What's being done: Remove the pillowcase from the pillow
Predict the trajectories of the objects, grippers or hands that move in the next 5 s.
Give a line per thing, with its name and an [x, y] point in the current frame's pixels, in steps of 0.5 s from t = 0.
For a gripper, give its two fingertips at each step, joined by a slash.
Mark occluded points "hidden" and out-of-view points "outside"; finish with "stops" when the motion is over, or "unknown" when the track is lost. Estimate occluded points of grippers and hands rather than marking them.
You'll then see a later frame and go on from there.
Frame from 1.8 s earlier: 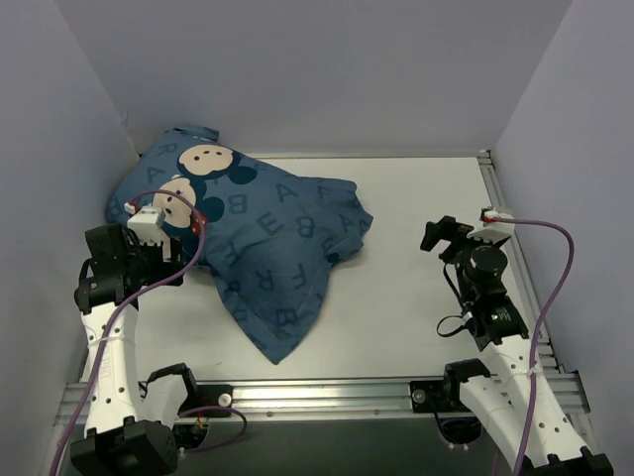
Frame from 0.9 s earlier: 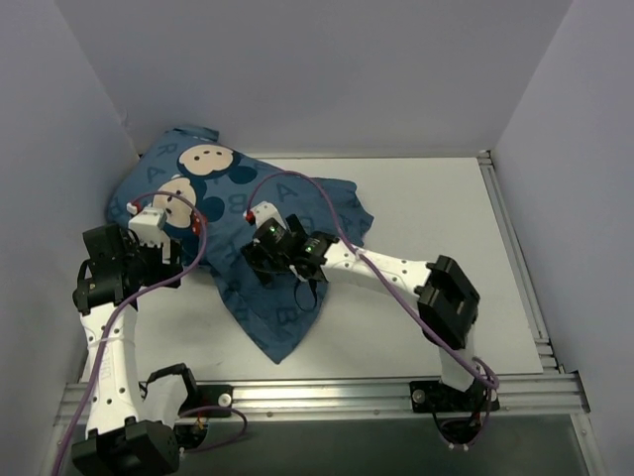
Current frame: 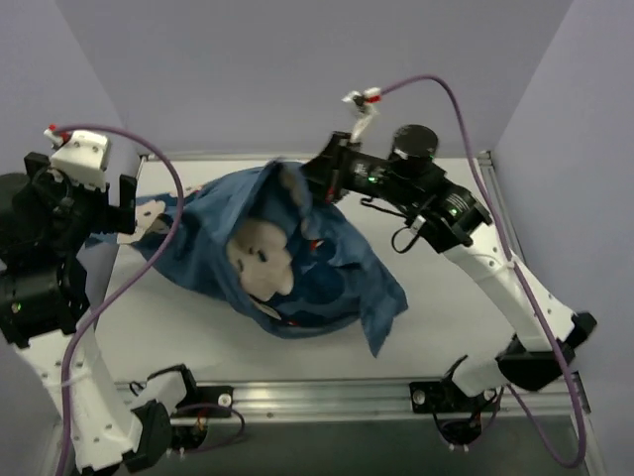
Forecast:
blue printed pillowcase: [270, 251] [296, 237] [291, 238] [284, 236] [280, 234] [277, 229] [273, 225] [274, 227] [277, 227] stops
robot's left gripper: [83, 178]/[134, 191] [153, 214]/[185, 224] [203, 221]/[228, 242] [308, 216]/[320, 243] [333, 224]/[333, 224] [311, 202]/[311, 202] [264, 205]/[264, 205] [293, 223]/[294, 225] [290, 201]/[301, 221] [366, 211]/[372, 236] [364, 229]/[368, 252]
robot's right gripper: [279, 179]/[281, 178] [374, 224]/[375, 226] [393, 204]/[419, 220] [412, 202]/[440, 214] [356, 212]/[376, 219] [390, 225]/[391, 226] [407, 255]/[409, 256] [396, 214]/[417, 221] [376, 235]/[390, 238] [391, 242]/[393, 243] [391, 240]/[393, 242]

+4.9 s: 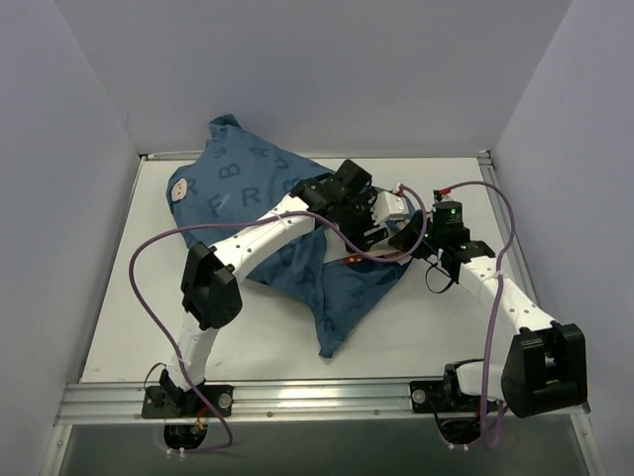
blue printed pillowcase: [281, 227] [281, 228] [281, 228] [286, 229] [288, 229] [289, 229] [289, 229] [291, 230] [285, 233] [275, 236] [267, 236]
robot's left gripper: [364, 225]/[369, 249] [385, 242]/[383, 265] [378, 236]/[378, 261] [383, 224]/[383, 250] [380, 226]/[384, 250] [393, 238]/[393, 262] [390, 233]/[390, 260] [383, 242]/[383, 242] [358, 247]/[358, 247] [353, 247]/[353, 247] [348, 188]/[348, 188]
robot's right gripper: [391, 240]/[392, 242] [394, 240]/[395, 241] [395, 239]/[397, 240] [400, 249]/[402, 250] [402, 250]/[403, 251] [404, 251]/[406, 252] [405, 250]/[407, 251] [410, 250]/[411, 251] [416, 240]/[417, 241] [413, 227]/[414, 228] [397, 213]/[411, 223]

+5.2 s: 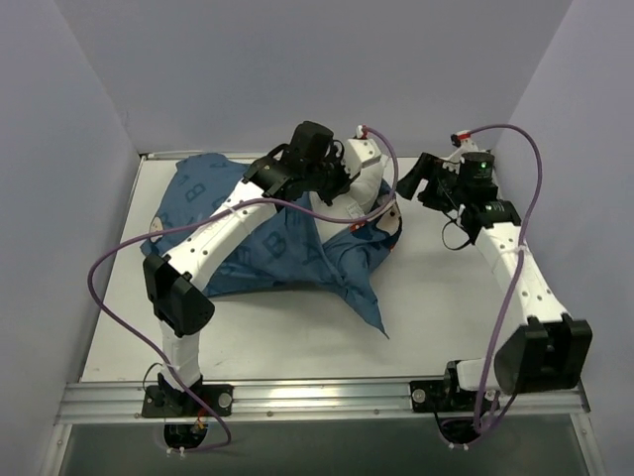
blue printed pillowcase: [263, 235] [253, 230] [232, 223] [220, 221] [218, 221] [216, 221] [218, 233] [218, 236] [218, 236] [218, 236] [209, 234]
white pillow: [273, 221] [264, 216] [246, 211] [236, 208] [235, 207] [234, 205] [237, 218] [236, 221] [236, 221] [236, 221] [224, 216]
robot's left gripper: [348, 188]/[348, 188] [347, 191]/[347, 191] [330, 174]/[330, 174] [306, 158]/[306, 158] [310, 159]/[310, 159] [299, 152]/[299, 152] [304, 174]/[304, 174] [309, 176]/[309, 176] [311, 178]/[311, 178] [311, 178]/[311, 178] [298, 160]/[298, 160]
robot's right gripper: [394, 187]/[417, 195] [339, 226]/[362, 230] [352, 242]/[356, 243] [355, 266]/[359, 267] [328, 241]/[337, 241] [335, 241]/[336, 241] [346, 254]/[348, 254] [349, 232]/[359, 231] [337, 219]/[346, 220] [330, 217]/[340, 218] [337, 235]/[339, 235]

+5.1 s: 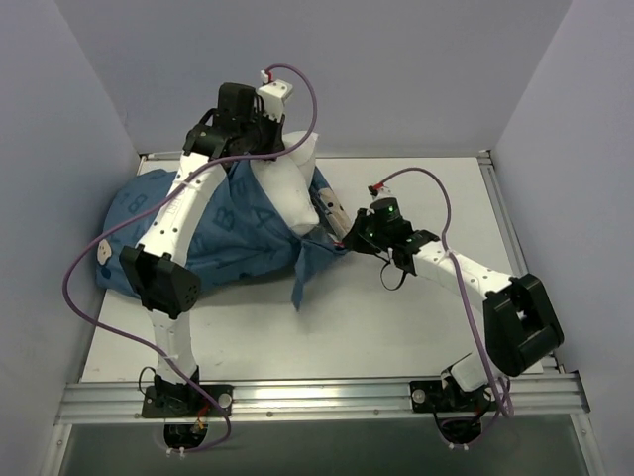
blue printed pillowcase: [206, 233] [206, 235] [209, 241] [209, 240] [207, 234] [203, 232] [199, 232] [203, 236] [221, 252] [214, 247] [208, 237]
white pillow: [220, 214] [221, 216] [230, 224] [229, 224] [227, 221] [223, 224] [221, 225] [232, 226] [266, 227] [262, 226] [250, 219]
robot's left gripper: [283, 147]/[283, 147] [287, 153]/[287, 153] [304, 167]/[304, 167] [305, 168]/[305, 168] [301, 169]/[301, 169] [275, 156]/[296, 172] [245, 203]/[269, 219] [251, 218]/[251, 218] [229, 228]/[229, 228] [203, 219]/[224, 233] [184, 246]/[207, 265]
robot's right gripper: [343, 242]/[345, 242] [333, 238]/[350, 240] [310, 210]/[339, 203] [296, 224]/[322, 219] [283, 225]/[292, 223] [286, 226]/[289, 226] [277, 227]/[281, 228] [290, 226]/[294, 227] [345, 219]/[348, 221] [341, 219]/[344, 220] [319, 201]/[322, 203]

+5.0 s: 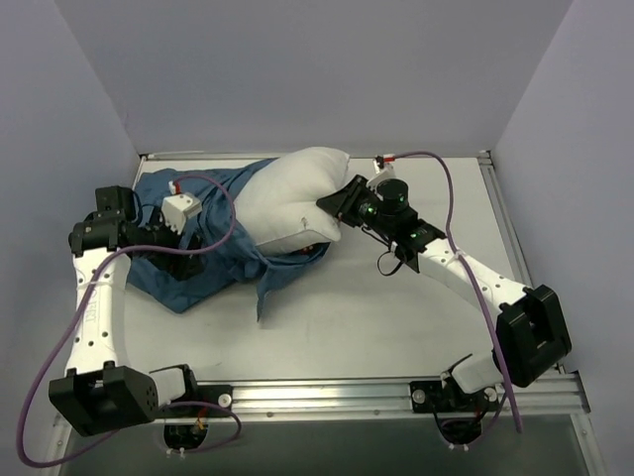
blue printed pillowcase: [207, 236] [207, 232] [213, 227] [225, 225] [230, 232] [234, 238] [231, 235] [221, 237] [219, 234] [217, 234] [203, 245]
white pillow: [249, 218] [250, 217] [259, 214] [273, 213] [284, 230] [292, 246] [288, 258] [280, 261] stops
robot's left gripper: [181, 251]/[204, 268] [160, 293]/[190, 304] [184, 281]/[184, 281] [157, 268]/[157, 268] [143, 261]/[143, 261] [141, 273]/[141, 273] [141, 237]/[164, 251] [283, 196]/[298, 222] [331, 205]/[338, 214] [323, 211]/[324, 212] [289, 194]/[289, 194]
robot's right gripper: [319, 201]/[322, 203] [321, 200]/[324, 202] [330, 203]/[333, 205] [352, 205]/[355, 207] [367, 252]/[370, 254] [372, 281]/[376, 283] [345, 309]/[349, 308] [337, 313]/[341, 312] [337, 314]/[341, 313] [338, 313]/[342, 312] [344, 311]/[348, 310]

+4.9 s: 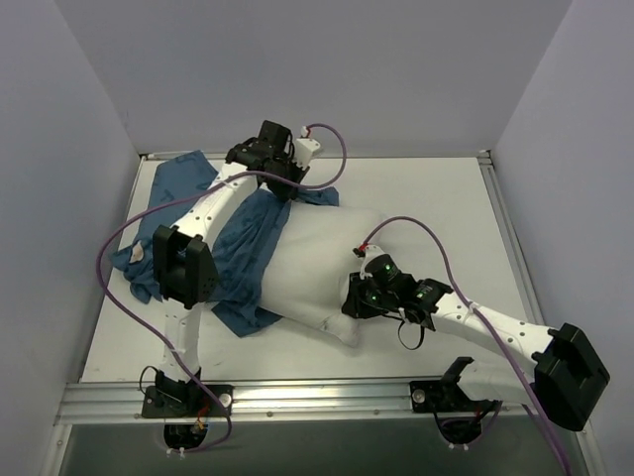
blue printed pillowcase: [206, 244] [190, 258] [189, 267] [194, 271] [199, 267] [212, 239] [231, 186] [214, 181] [215, 182] [225, 196] [233, 207]
white pillow: [277, 264] [264, 260] [264, 258] [273, 257] [273, 251] [280, 237] [288, 204] [279, 199] [282, 200] [297, 216] [314, 225]
robot's left gripper: [296, 197]/[296, 197] [226, 186]/[226, 186] [205, 193]/[226, 201] [211, 141]/[233, 159] [165, 272]/[188, 289] [177, 248]/[201, 264] [204, 222]/[225, 243] [235, 256]/[251, 279] [241, 254]/[241, 254] [182, 240]/[182, 240] [169, 242]/[192, 256]
robot's right gripper: [343, 311]/[347, 310] [346, 303]/[350, 303] [345, 305]/[349, 305] [361, 281]/[365, 282] [359, 270]/[363, 271] [353, 269]/[356, 271] [327, 254]/[330, 256] [322, 244]/[325, 246] [329, 239]/[332, 241] [379, 240]/[381, 243] [398, 248]/[401, 250]

